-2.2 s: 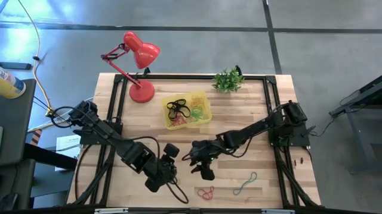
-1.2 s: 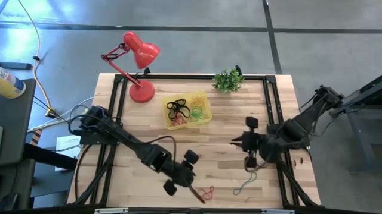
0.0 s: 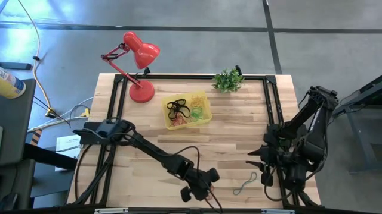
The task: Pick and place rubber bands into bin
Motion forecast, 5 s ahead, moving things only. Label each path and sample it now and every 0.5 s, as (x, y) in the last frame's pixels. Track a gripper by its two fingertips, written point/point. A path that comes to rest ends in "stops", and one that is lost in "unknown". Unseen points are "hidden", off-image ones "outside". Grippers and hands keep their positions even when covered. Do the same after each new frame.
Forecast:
red rubber band: (206, 193) (206, 193) (206, 193) (206, 193) (206, 193) (206, 193) (212, 188) (218, 185) (220, 165) (216, 136) hidden
robot's left gripper: (212, 194)/(208, 196) (210, 194)/(207, 196) (208, 197)/(205, 199) (209, 194)/(205, 196) (207, 192)/(204, 195) (205, 192)/(205, 193) (210, 190)/(210, 190) (220, 185)/(220, 185) (217, 155)/(217, 155) (205, 121)/(205, 121) (198, 105)/(198, 105)

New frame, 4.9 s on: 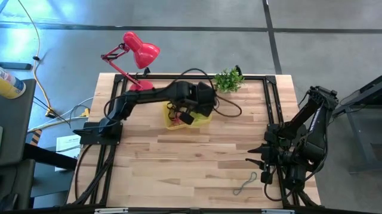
robot's left gripper: (199, 106)/(199, 106) (191, 107)/(191, 107) (185, 115)/(185, 115) (183, 120)/(183, 120) (183, 118)/(180, 122) (188, 120)/(185, 126) (176, 140)/(174, 146) (168, 153)/(166, 159) stops
robot's right gripper: (246, 158)/(247, 152) (245, 156)/(246, 150) (244, 155)/(245, 149) (244, 155)/(245, 149) (245, 158)/(245, 152) (251, 171)/(251, 165) (249, 188)/(247, 183) (245, 192)/(242, 184) (246, 193)/(243, 186) (249, 189)/(245, 183) (246, 184)/(243, 179)

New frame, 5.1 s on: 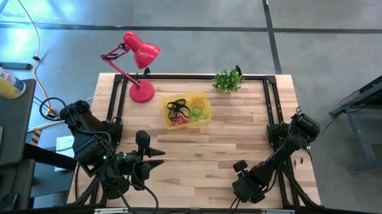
teal rubber band: hidden hidden hidden hidden (220, 149) (211, 134) (205, 112) (205, 110) (205, 114) stops
robot's right gripper: (245, 183)/(243, 179) (246, 183)/(245, 180) (244, 181)/(244, 181) (236, 173)/(236, 173) (226, 153)/(226, 153) (215, 130)/(215, 130) (208, 104)/(208, 104) (209, 104)/(209, 104) (203, 110)/(203, 110) (205, 112)/(205, 112) (206, 117)/(207, 114)

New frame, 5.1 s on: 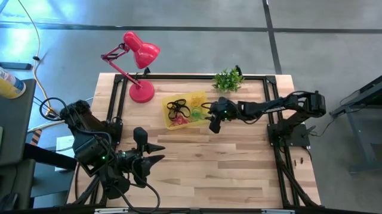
robot's left gripper: (165, 148)/(165, 155) (168, 154)/(167, 160) (193, 131)/(192, 138) (185, 109)/(184, 115) (158, 111)/(158, 117) (149, 114)/(149, 120) (149, 118)/(149, 124) (152, 125)/(151, 130) stops
robot's right gripper: (205, 117)/(207, 113) (212, 110)/(213, 103) (236, 110)/(236, 101) (239, 112)/(239, 103) (244, 112)/(244, 104) (244, 116)/(244, 109) (243, 119)/(243, 112) (240, 124)/(239, 118) stops

